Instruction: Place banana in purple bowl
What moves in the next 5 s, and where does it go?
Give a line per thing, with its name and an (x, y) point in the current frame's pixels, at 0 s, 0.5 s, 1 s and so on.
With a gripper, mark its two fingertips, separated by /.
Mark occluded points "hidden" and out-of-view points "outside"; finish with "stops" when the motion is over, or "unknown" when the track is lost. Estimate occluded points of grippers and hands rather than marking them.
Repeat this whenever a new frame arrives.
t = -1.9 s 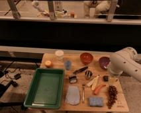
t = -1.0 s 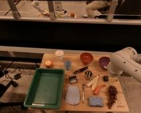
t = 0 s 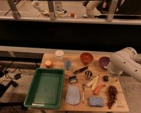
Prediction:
robot's right gripper: (110, 84)/(107, 67) (110, 84)/(107, 67) (110, 84)/(107, 68) (106, 84)/(103, 69) (103, 84)/(100, 70) (101, 86)/(98, 73) (99, 85)/(96, 72) (98, 85)/(96, 72) (97, 86)/(95, 73) (97, 86)/(95, 73) (96, 85)/(95, 72)

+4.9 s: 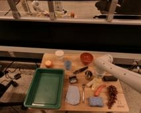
peeled banana: (93, 82) (93, 82) (93, 82) (93, 83) (93, 83) (92, 83) (93, 82) (95, 79) (97, 76) (99, 71) (100, 66)
robot's right gripper: (96, 85)/(95, 72) (96, 85)/(96, 73) (96, 86)/(96, 74) (96, 86)/(96, 74) (96, 86)/(96, 75) (95, 82)/(95, 78) (96, 79)/(96, 78) (98, 76)/(98, 75) (101, 73)/(101, 73) (103, 69)/(103, 68) (104, 66)/(104, 65)

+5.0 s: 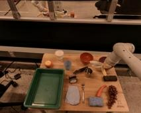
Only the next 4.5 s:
peeled banana: (100, 66) (103, 63) (104, 62) (103, 62) (103, 63) (102, 64) (102, 64) (103, 64) stops
robot's right gripper: (104, 66)/(104, 65) (105, 62)/(105, 61) (110, 60)/(110, 59) (107, 63)/(107, 62) (105, 64)/(106, 61) (105, 67)/(106, 58) stops

